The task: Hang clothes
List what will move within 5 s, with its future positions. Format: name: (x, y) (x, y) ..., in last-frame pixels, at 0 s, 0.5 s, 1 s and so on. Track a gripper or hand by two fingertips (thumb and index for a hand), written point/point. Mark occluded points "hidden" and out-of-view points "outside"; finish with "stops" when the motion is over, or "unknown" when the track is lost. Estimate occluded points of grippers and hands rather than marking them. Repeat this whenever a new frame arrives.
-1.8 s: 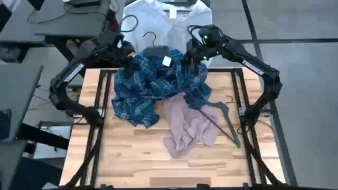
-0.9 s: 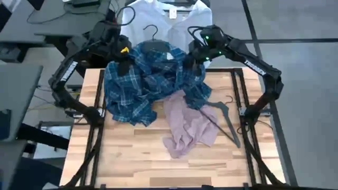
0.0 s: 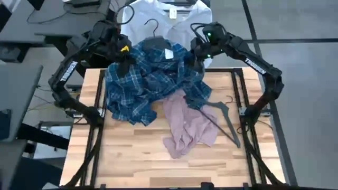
blue plaid shirt: (154, 80) (157, 74) (159, 72) (160, 70) (161, 63) (160, 50) (160, 46) (163, 47) (168, 47) (169, 47) (170, 46)
dark hanger with metal hook: (157, 48) (162, 37) (163, 36) (165, 35) (168, 23) (164, 6) (160, 4) (165, 6) (168, 7) stops
pink shirt: (187, 123) (186, 122) (186, 121) (185, 121) (185, 120) (184, 118) stops
hand on the right: outside outside outside outside outside (222, 177)/(230, 171) (214, 161)/(223, 153) (225, 166)/(236, 158) outside (201, 184)/(207, 176) (192, 174)/(201, 162)
robot's left gripper: (138, 60)/(138, 61) (128, 48)/(130, 51) (126, 32)/(128, 35) (134, 48)/(136, 52) (126, 41)/(128, 45) (125, 37)/(127, 42) (125, 38)/(127, 42) (125, 37)/(127, 42) (122, 27)/(126, 30) (131, 23)/(134, 26) (128, 22)/(132, 25)
robot's right gripper: (181, 63)/(181, 60) (189, 50)/(190, 48) (193, 35)/(194, 33) (190, 44)/(191, 42) (193, 40)/(194, 38) (189, 21)/(190, 19) (184, 16)/(185, 14) (189, 18)/(193, 14) (213, 15)/(221, 10) (177, 43)/(181, 34) (167, 33)/(175, 26)

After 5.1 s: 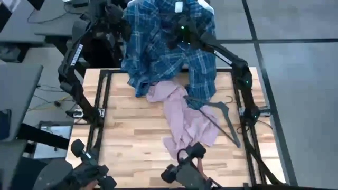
hand on the left: (97, 182)/(91, 174) (97, 183)/(91, 175) (97, 184)/(91, 176) outside (98, 175)/(91, 167) (102, 163)/(96, 156) (67, 169)/(70, 164) outside outside outside (66, 181)/(62, 184)
hand on the right: (189, 172)/(200, 158) (200, 174)/(211, 159) (212, 175)/(223, 159) (209, 186)/(227, 163) (210, 187)/(225, 165) (210, 188)/(224, 166) (210, 187)/(226, 164) (208, 184)/(224, 159) (208, 184)/(224, 159) (204, 180)/(219, 160) outside
robot's left gripper: (128, 22)/(131, 26) (127, 26)/(131, 29) (127, 26)/(131, 30) (124, 35)/(127, 39) (125, 39)/(128, 42) (130, 34)/(132, 36) (111, 21)/(111, 21) (122, 36)/(122, 36) (136, 63)/(136, 63) (133, 50)/(135, 52) (118, 32)/(122, 36)
robot's right gripper: (169, 36)/(177, 30) (187, 51)/(193, 44) (191, 50)/(197, 43) (187, 43)/(194, 35) (186, 46)/(193, 37) (186, 47)/(193, 39) (187, 46)/(193, 38) (186, 42)/(192, 34) (186, 41)/(192, 34) (183, 41)/(189, 33) (168, 38)/(173, 29)

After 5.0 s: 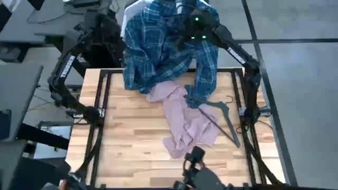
hand on the right: outside (175, 173)/(186, 156) (178, 174)/(191, 156) (166, 179)/(176, 159) (176, 181)/(183, 163) (183, 179)/(192, 163) (185, 179)/(194, 162) (184, 181)/(193, 163) (186, 182)/(193, 164) outside outside
robot's left gripper: (118, 32)/(122, 36) (117, 32)/(120, 37) (117, 32)/(120, 37) (117, 33)/(120, 37) (117, 33)/(121, 37) (117, 34)/(121, 38) (117, 33)/(121, 37) (128, 32)/(133, 35) (134, 27)/(139, 29) stops
robot's right gripper: (168, 38)/(173, 29) (159, 33)/(166, 25) (162, 29)/(170, 21) (152, 31)/(158, 23) (160, 41)/(160, 41) (168, 49)/(168, 49) (170, 47)/(170, 47) (168, 49)/(170, 46) stops

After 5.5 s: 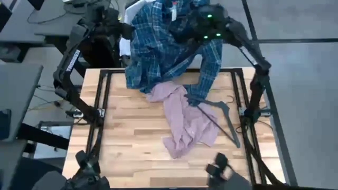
blue plaid shirt: (174, 43) (173, 43) (173, 43) (172, 43) (182, 37) (189, 33) (184, 36) (177, 38) stops
dark hanger with metal hook: (175, 6) (175, 6) (175, 7) (175, 7) (183, 3) (188, 2) (184, 3) (177, 6) stops
white shirt: (167, 32) (167, 32) (167, 32) (166, 32) (177, 27) (183, 25) (177, 28) (168, 32) stops
hand on the right: outside outside outside (172, 173)/(182, 160) (188, 142)/(198, 133) (199, 135)/(209, 127) (192, 152)/(202, 142) (183, 177)/(194, 164) outside outside outside
robot's left gripper: (131, 26)/(136, 28) (131, 27)/(136, 29) (131, 30)/(135, 33) (130, 35)/(135, 38) (133, 44)/(137, 48) (135, 45)/(138, 49) stops
robot's right gripper: (182, 39)/(185, 34) (184, 22)/(187, 18) (168, 59)/(169, 55) (161, 59)/(164, 58) (176, 31)/(180, 30) (187, 18)/(191, 16) (178, 30)/(182, 28) (165, 46)/(166, 44) (186, 62)/(189, 59) (198, 79)/(202, 77) (203, 59)/(207, 57)

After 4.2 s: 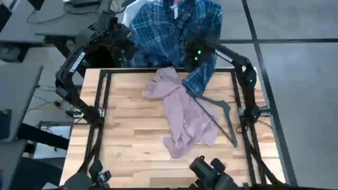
blue plaid shirt: (177, 38) (177, 37) (177, 37) (177, 36) (177, 36) (177, 35) (176, 35) (173, 35) (171, 35) stops
hand on the right: outside outside outside (236, 158)/(243, 149) (232, 149)/(241, 142) (229, 141)/(240, 135) (227, 137)/(239, 133) (229, 154)/(241, 146) (231, 171)/(243, 160) outside (184, 179)/(194, 168)
robot's left gripper: (135, 45)/(139, 50) (136, 44)/(140, 48) (137, 44)/(140, 48) (137, 43)/(141, 47) (139, 43)/(142, 48) (141, 45)/(144, 50) (141, 45)/(144, 50) (141, 47)/(145, 51) (147, 47)/(150, 52) (141, 40)/(145, 43) (140, 40)/(144, 44)
robot's right gripper: (191, 70)/(194, 67) (199, 79)/(203, 77) (211, 42)/(215, 41) (215, 46)/(220, 44) (209, 66)/(213, 66) (208, 41)/(212, 41) (210, 19)/(214, 17) (213, 38)/(217, 37) (208, 53)/(211, 52) (198, 57)/(202, 55) (177, 36)/(180, 34)

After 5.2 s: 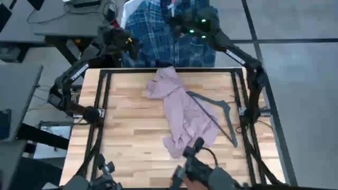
blue plaid shirt: (170, 36) (171, 34) (177, 33) (173, 34) (169, 35) stops
pink shirt: (182, 113) (182, 113) (182, 113) (182, 113) (182, 113) (182, 113) (182, 113) (182, 113) (181, 115) (168, 127) (164, 131)
gray hanger: (218, 113) (218, 113) (218, 113) (218, 113) (218, 113) (218, 113) (218, 113) (218, 113) (217, 114) (204, 114) (200, 114)
hand on the right: (184, 179)/(194, 168) (177, 156)/(188, 149) (176, 149)/(187, 143) (183, 165)/(197, 149) outside outside outside outside outside outside outside
robot's left gripper: (140, 41)/(143, 45) (139, 47)/(142, 51) (139, 47)/(142, 51) (139, 47)/(142, 51) (141, 53)/(144, 57) (156, 76)/(158, 81) (166, 86)/(168, 92) (168, 89)/(170, 94) (155, 91)/(155, 91) (124, 105)/(125, 105) (137, 104)/(139, 107)
robot's right gripper: (167, 21)/(170, 18) (165, 9)/(169, 7) (173, 7)/(177, 6) (169, 15)/(173, 12) (184, 41)/(189, 35) (191, 81)/(195, 74) (196, 103)/(200, 97) (195, 105)/(199, 100) (196, 104)/(199, 99) (196, 104)/(199, 98) (191, 110)/(194, 104)

